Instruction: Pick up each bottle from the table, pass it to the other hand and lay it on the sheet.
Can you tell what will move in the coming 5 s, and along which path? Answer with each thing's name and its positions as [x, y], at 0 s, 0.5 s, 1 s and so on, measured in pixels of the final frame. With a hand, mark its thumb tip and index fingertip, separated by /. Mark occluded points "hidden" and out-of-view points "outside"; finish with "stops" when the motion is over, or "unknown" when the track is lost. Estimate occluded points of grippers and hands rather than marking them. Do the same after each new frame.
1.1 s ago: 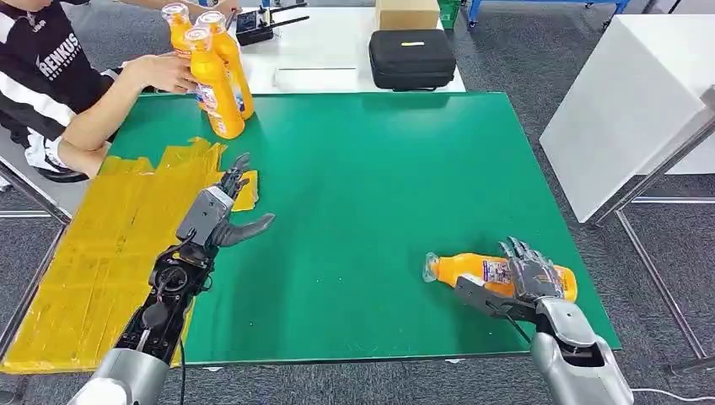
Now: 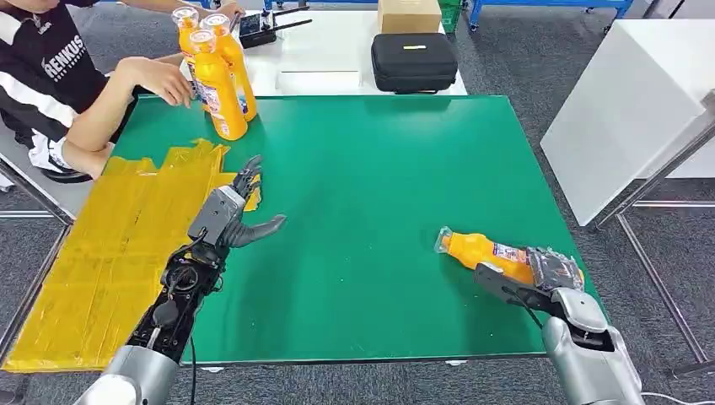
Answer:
orange juice bottle: [511, 260] [478, 230] [443, 205] [403, 192] [363, 180] [325, 201] [293, 218] [288, 217] [284, 213] [257, 194] [193, 174]
left robot hand: [285, 218]/[259, 157] [302, 231]/[286, 165] [319, 243]/[310, 173] [331, 253]/[324, 176] [344, 263]/[337, 179] [330, 260]/[324, 178] [318, 258]/[314, 183] [313, 253]/[315, 210] [311, 246]/[304, 210] [290, 219]/[258, 189] [226, 194]/[191, 157]
right robot hand: [505, 280]/[528, 251] [468, 258]/[499, 228] [430, 238]/[468, 209] [384, 227]/[427, 201] [337, 216]/[387, 194] [311, 245]/[352, 210] [289, 269]/[324, 224] [288, 269]/[319, 222] [287, 269]/[315, 215] [309, 263]/[335, 189] [367, 250]/[414, 176]
human hand on the left: [184, 78]/[193, 98] [181, 87]/[188, 110] [179, 93]/[183, 118] [181, 91]/[183, 116] [182, 88]/[183, 113] [180, 87]/[182, 112] [177, 84]/[179, 108] [172, 73]/[173, 92] [177, 63]/[183, 84] [174, 70]/[177, 87] [174, 58]/[175, 59]

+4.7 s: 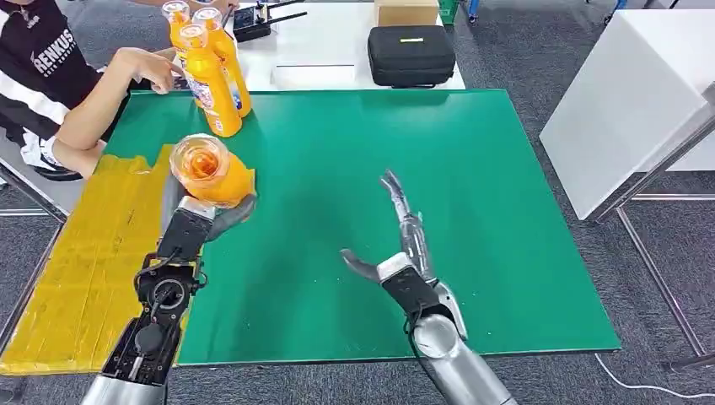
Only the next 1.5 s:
orange juice bottle: [216, 176] [177, 173] [163, 177] [172, 188]
left robot hand: [254, 198]/[206, 166] [208, 191]/[182, 151] [189, 193]/[173, 149] [189, 206]/[179, 153]
right robot hand: [342, 252]/[383, 179] [383, 249]/[435, 173] [403, 245]/[459, 170] [402, 243]/[457, 173]
human hand on the left: [173, 64]/[185, 76] [174, 54]/[169, 48] [174, 50]/[163, 36] [173, 49]/[164, 36]

